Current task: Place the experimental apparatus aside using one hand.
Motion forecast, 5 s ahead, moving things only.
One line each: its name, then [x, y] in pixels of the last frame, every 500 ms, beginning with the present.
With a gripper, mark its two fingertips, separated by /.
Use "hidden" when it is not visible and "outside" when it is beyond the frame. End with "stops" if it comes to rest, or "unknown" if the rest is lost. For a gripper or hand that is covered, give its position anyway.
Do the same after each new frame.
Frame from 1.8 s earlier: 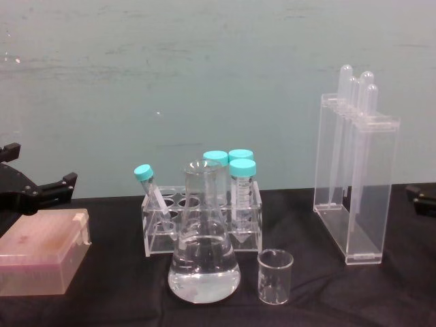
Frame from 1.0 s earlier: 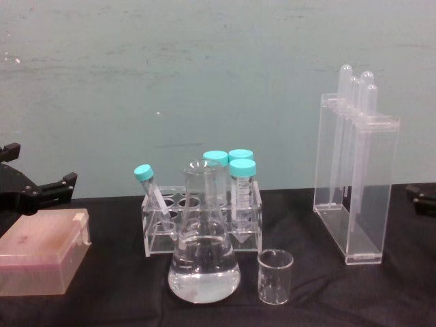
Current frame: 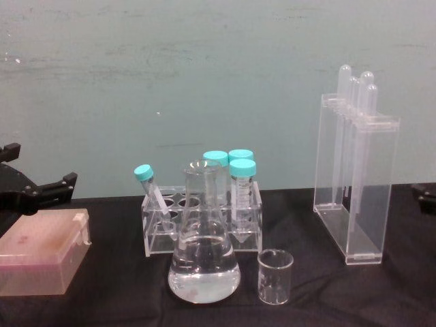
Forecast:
robot's right gripper: [417, 191]/outside [418, 195]/outside [403, 193]/outside [375, 179]/[429, 158] [361, 162]/[419, 144] [354, 143]/[415, 126] [353, 131]/[414, 118] [343, 130]/[403, 118] [338, 128]/[397, 116] [335, 125]/[394, 113] [332, 124]/[391, 112]

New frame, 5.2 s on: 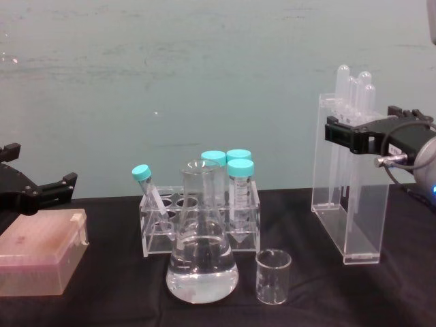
robot's right gripper: [332, 124]/[390, 113] [329, 126]/[387, 115] [330, 125]/[388, 114] [329, 125]/[387, 114] [329, 125]/[387, 115] [330, 126]/[388, 116] [331, 126]/[389, 116] [330, 127]/[388, 116] [333, 126]/[385, 117] [341, 124]/[376, 118] [341, 124]/[376, 118]

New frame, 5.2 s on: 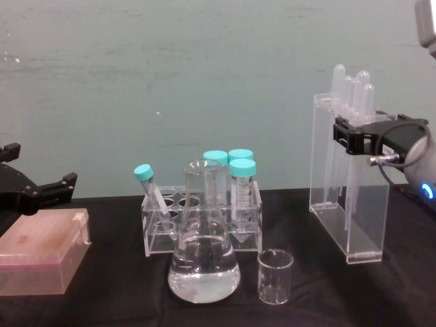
clear acrylic rack with pipettes: [352, 170] [357, 170] [363, 168] [377, 162] [396, 158] [414, 155] [427, 153] [431, 154] [433, 155] [434, 156] [435, 158]
robot's right gripper: [342, 124]/[376, 118] [346, 123]/[380, 117] [354, 121]/[388, 115] [368, 114]/[403, 110] [392, 109]/[427, 105] [417, 106]/outside outside outside outside outside outside

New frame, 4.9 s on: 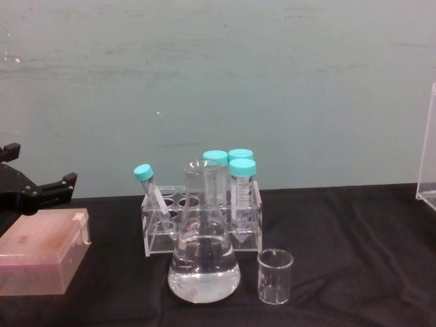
robot's right gripper: outside outside outside outside outside outside outside outside outside outside [410, 55]/outside

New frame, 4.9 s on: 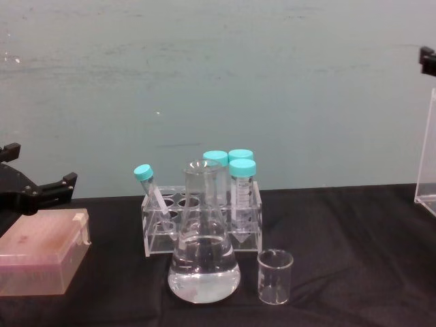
robot's right gripper: [423, 55]/outside [368, 78]/[419, 60] [335, 127]/[380, 109] [330, 170]/[369, 147] [318, 204]/[351, 176] [298, 224]/[326, 191] [280, 226]/[305, 191] [267, 239]/[290, 202] [257, 253]/[279, 215] [253, 261]/[275, 222] [256, 267]/[277, 227]

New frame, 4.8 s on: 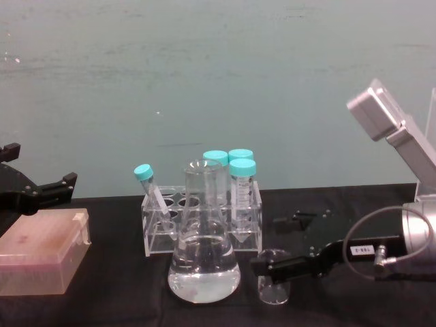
small glass beaker: [275, 277] [275, 277] [275, 277] [275, 277] [275, 277] [275, 277] [275, 277] [275, 276] [276, 274] [281, 266] [304, 241]
robot's right gripper: [254, 264]/[276, 225] [256, 269]/[277, 230] [253, 274]/[273, 234] [254, 281]/[274, 241] [250, 279]/[270, 239] [249, 281]/[269, 241] [249, 281]/[269, 240] [250, 276]/[267, 243] [253, 270]/[264, 249] [256, 263]/[268, 242] [280, 236]/[294, 218]

